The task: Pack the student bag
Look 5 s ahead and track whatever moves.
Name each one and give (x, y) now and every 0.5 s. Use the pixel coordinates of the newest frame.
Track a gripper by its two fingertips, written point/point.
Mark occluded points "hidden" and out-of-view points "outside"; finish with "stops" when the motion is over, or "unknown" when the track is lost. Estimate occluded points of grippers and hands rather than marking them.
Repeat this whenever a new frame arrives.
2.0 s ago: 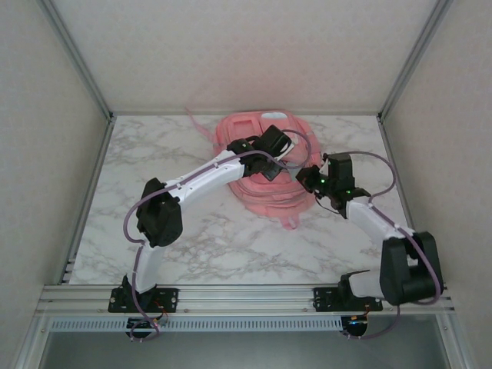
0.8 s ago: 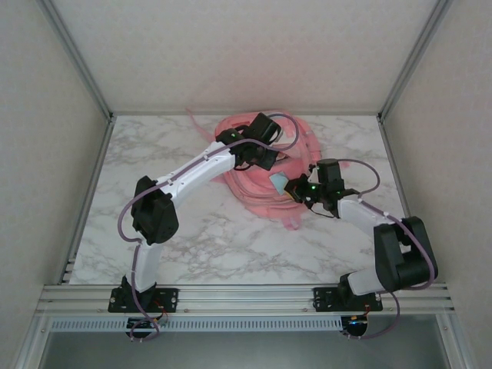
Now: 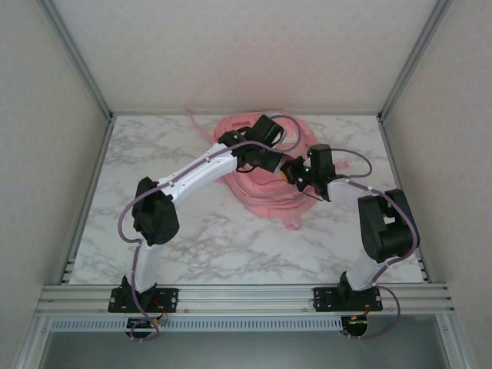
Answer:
left gripper: (280, 163)/(275, 169) (281, 160)/(277, 165) (268, 149)/(265, 160) (247, 139)/(248, 151) (236, 145)/(239, 154) (237, 159)/(237, 166) (238, 173)/(236, 178) (242, 179)/(239, 184) stops
right gripper: (285, 165)/(281, 174) (294, 161)/(291, 170) (299, 169)/(295, 178) (300, 181)/(296, 189) (297, 182)/(292, 190) (292, 173)/(288, 182) (287, 164)/(283, 174) (264, 176)/(260, 186) (254, 186)/(251, 193) (252, 183)/(250, 189) (258, 188)/(256, 194)

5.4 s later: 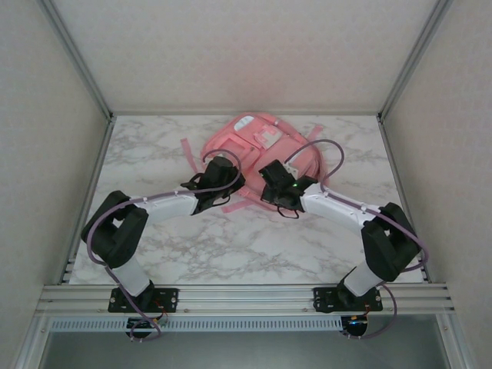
pink backpack: (263, 161) (261, 162) (258, 163) (258, 163) (257, 164) (254, 163) (250, 161) (244, 159) (236, 164) (231, 168) (229, 166)
left gripper: (244, 180)/(241, 184) (242, 176)/(242, 183) (240, 172)/(242, 181) (242, 179)/(242, 186) (241, 183)/(239, 189) (227, 179)/(226, 186) (207, 174)/(208, 182) (206, 167)/(208, 176) (220, 164)/(223, 173) (225, 167)/(227, 175) (226, 173)/(227, 179)
right gripper: (264, 192)/(261, 198) (259, 195)/(259, 202) (254, 199)/(257, 206) (254, 201)/(258, 209) (270, 199)/(276, 206) (283, 187)/(291, 194) (288, 171)/(297, 179) (283, 165)/(294, 172) (261, 181)/(274, 188) (248, 191)/(262, 198) (256, 185)/(266, 191)

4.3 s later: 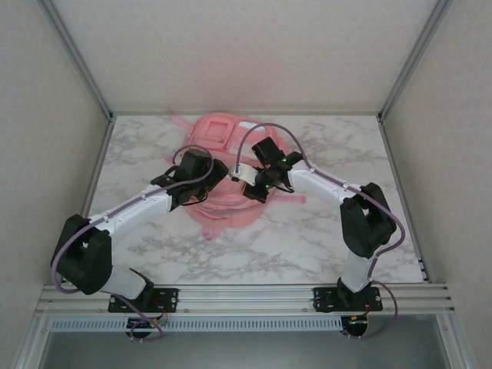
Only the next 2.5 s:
left gripper: (224, 165)/(227, 173) (226, 172)/(227, 179) (224, 171)/(224, 178) (147, 169)/(154, 175) (116, 188)/(127, 188) (154, 181)/(161, 189)
right gripper: (245, 194)/(260, 201) (253, 187)/(265, 193) (259, 183)/(268, 191) (293, 185)/(297, 198) (313, 186)/(314, 200) (315, 182)/(315, 196)

